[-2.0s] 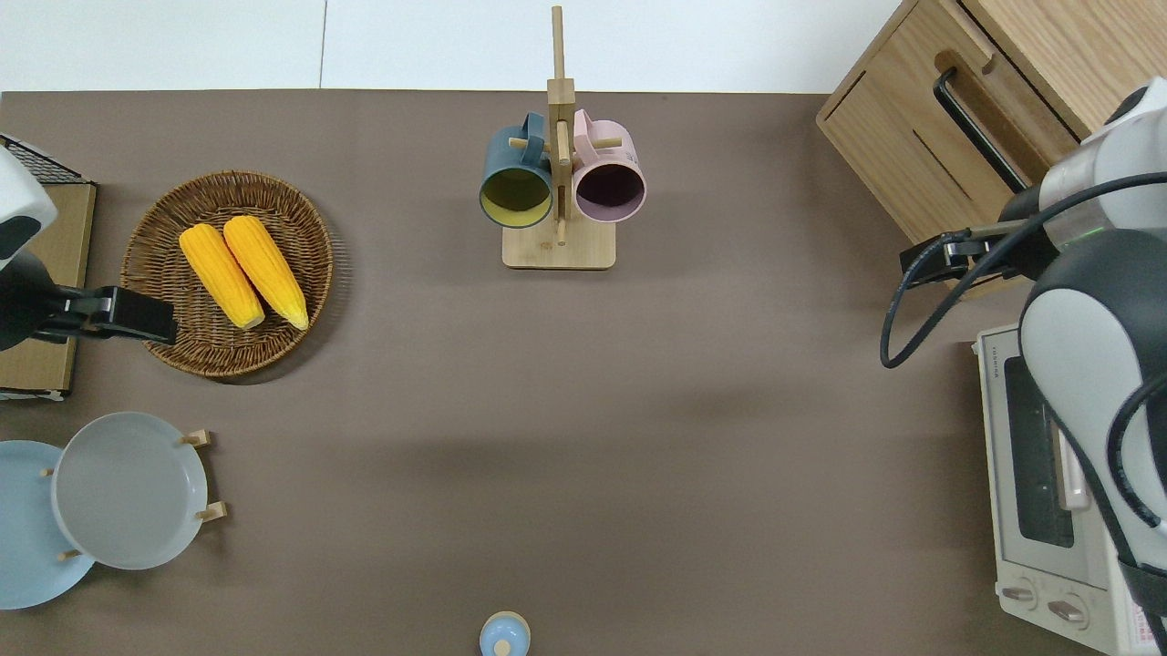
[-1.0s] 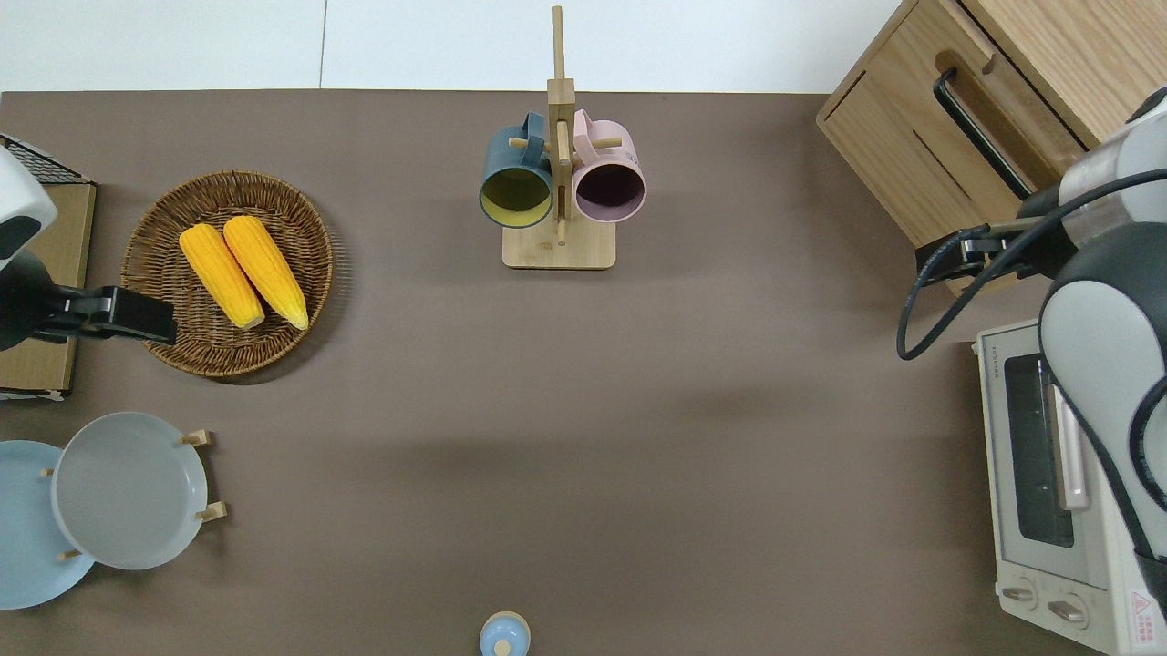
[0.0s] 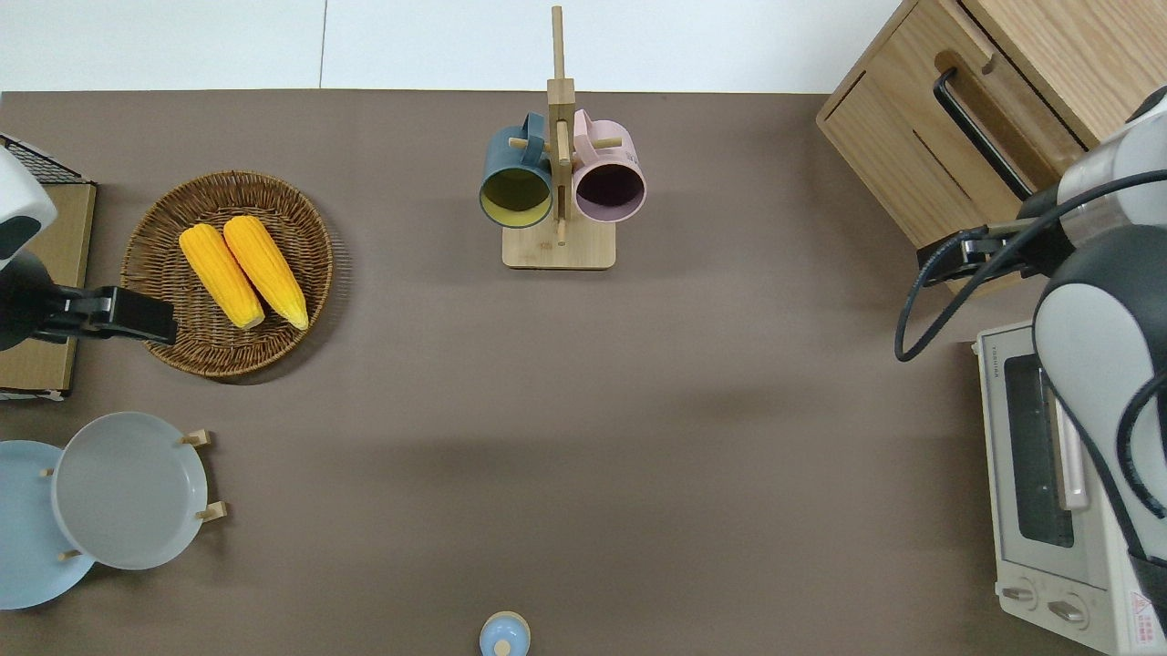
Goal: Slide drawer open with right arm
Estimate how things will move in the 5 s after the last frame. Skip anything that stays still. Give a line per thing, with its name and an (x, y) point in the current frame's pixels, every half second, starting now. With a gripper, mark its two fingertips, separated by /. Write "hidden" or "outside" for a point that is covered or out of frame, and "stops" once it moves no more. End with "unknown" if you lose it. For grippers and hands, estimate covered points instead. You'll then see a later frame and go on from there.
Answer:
right gripper: outside (1140, 233)/(1131, 251) (1039, 209)/(1032, 228) (924, 170)/(914, 184) (925, 148)/(914, 161) (928, 137)/(919, 150) (961, 120)/(950, 135) (987, 106)/(975, 122) (995, 107)/(983, 123) (993, 117)/(984, 130) (984, 121)/(975, 134)

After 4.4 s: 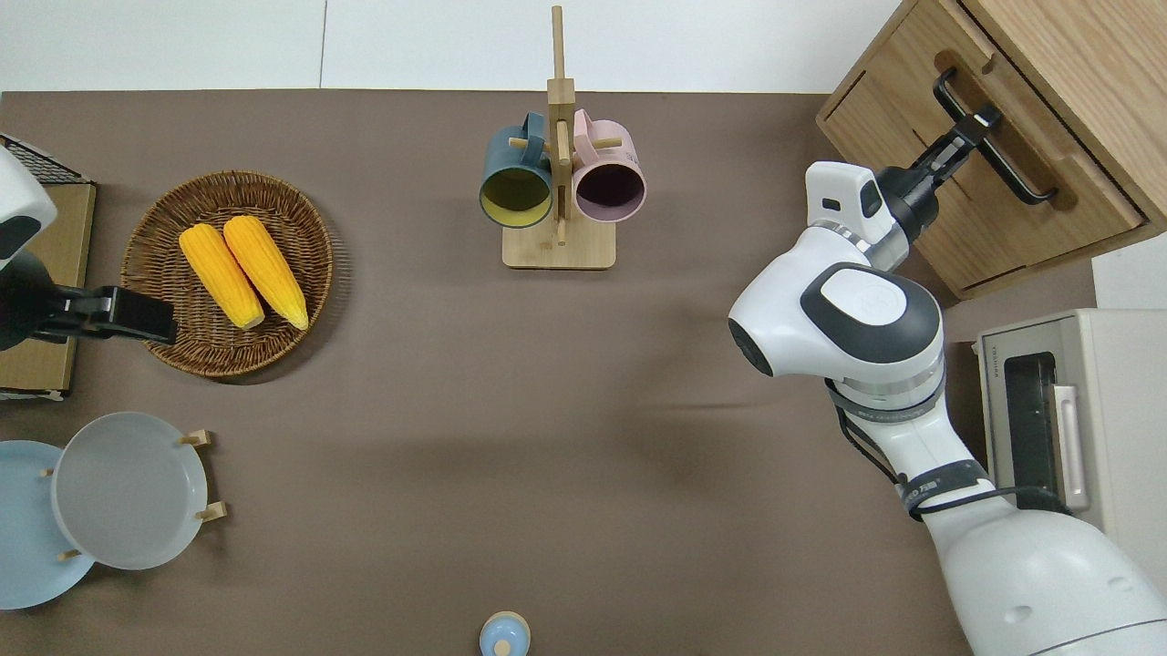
wooden drawer with black handle: (1109, 64) (1102, 69) (1073, 88) (1043, 108) (1012, 132) (980, 156) (948, 180) (937, 188) (927, 195) stops
right gripper: (994, 117)/(985, 129) (989, 118)/(980, 131) (959, 139)/(949, 152) (927, 161)/(918, 174) (893, 187)/(885, 199) (860, 214)/(852, 225) (826, 241)/(819, 251) (814, 248)/(807, 259) (803, 256)/(796, 266) (795, 257)/(786, 270) (792, 253)/(780, 270)

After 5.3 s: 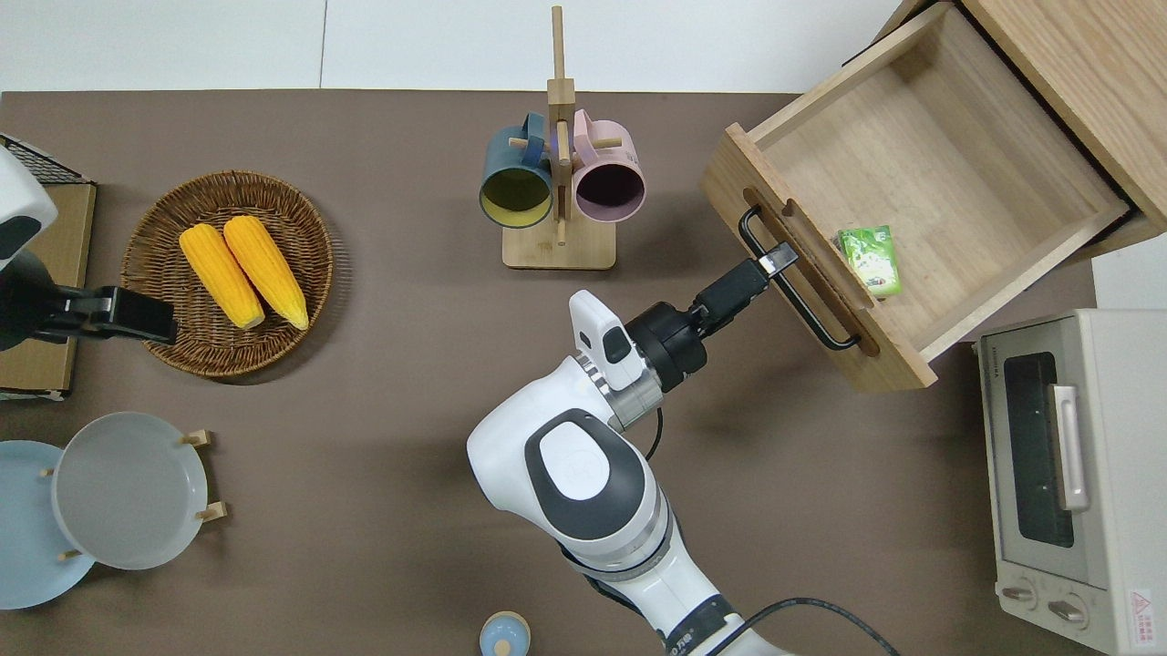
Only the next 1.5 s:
right gripper: (791, 253)/(779, 270) (761, 272)/(751, 287) (749, 289)/(740, 305) (944, 299)/(934, 316)

